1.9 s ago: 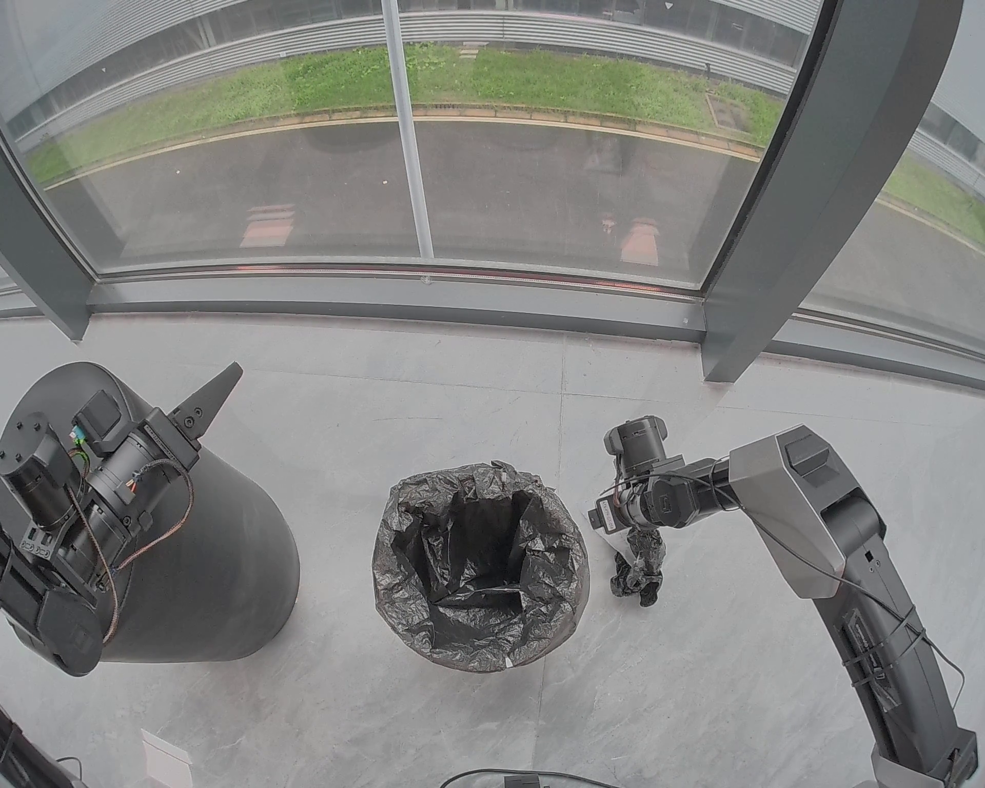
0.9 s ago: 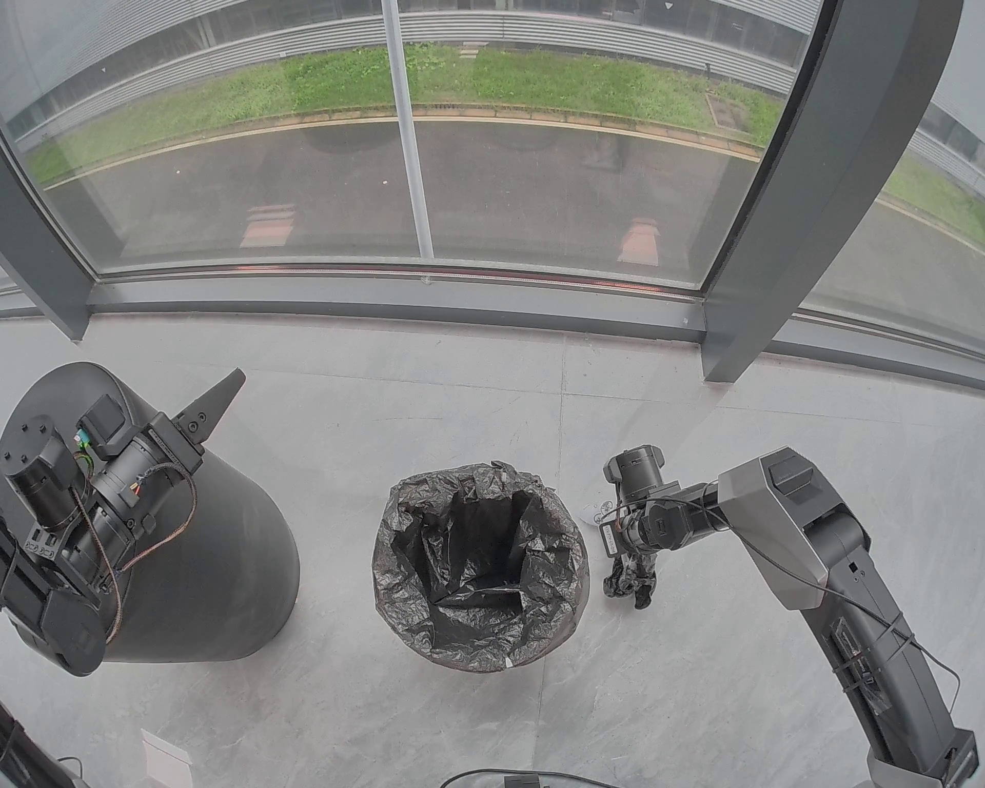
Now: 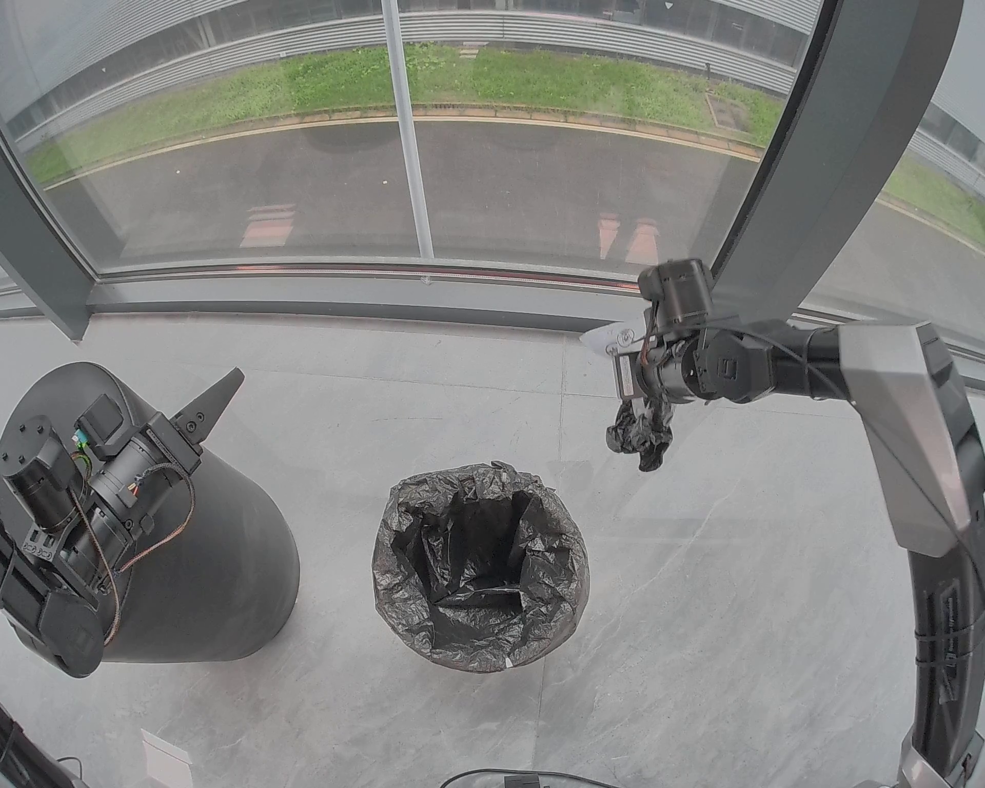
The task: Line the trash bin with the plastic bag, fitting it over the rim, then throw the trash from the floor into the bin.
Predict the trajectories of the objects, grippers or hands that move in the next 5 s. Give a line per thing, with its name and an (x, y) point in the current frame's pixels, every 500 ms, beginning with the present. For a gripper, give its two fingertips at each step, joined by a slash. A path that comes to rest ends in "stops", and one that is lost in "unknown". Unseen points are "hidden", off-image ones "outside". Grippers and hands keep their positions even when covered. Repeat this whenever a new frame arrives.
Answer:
crumpled black and white plastic bag: (634, 392) (566, 448) (497, 504) (468, 536) (476, 552) (489, 561) stops
robot's right gripper: (636, 376)/(642, 375) (545, 395)/(555, 393) (483, 479)/(493, 478) (468, 534)/(476, 532) (426, 543)/(511, 524) (411, 547)/(505, 523) (401, 541)/(485, 521) (414, 553)/(488, 539) (440, 559)/(509, 546) (443, 565)/(514, 552) (404, 489)/(489, 478)

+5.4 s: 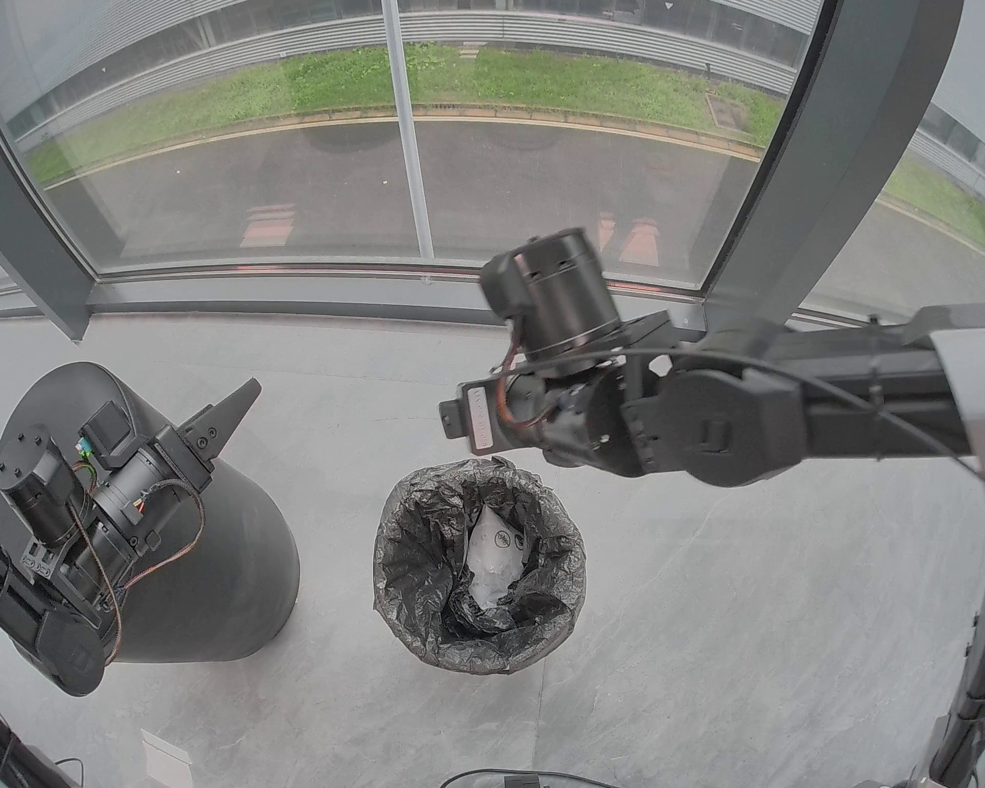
robot's left gripper: (219, 417)/(260, 395) (233, 431)/(297, 437) (188, 464)/(281, 502) (114, 530)/(202, 578) (6, 598)/(74, 635) (19, 662)/(88, 683) (24, 665)/(92, 689) (46, 671)/(115, 706) stops
robot's right gripper: (449, 410)/(552, 392) (666, 365)/(764, 352) (909, 418)/(970, 404) outside outside outside (978, 619)/outside (949, 641)/outside (929, 662)/outside (943, 647)/outside (932, 659)/outside

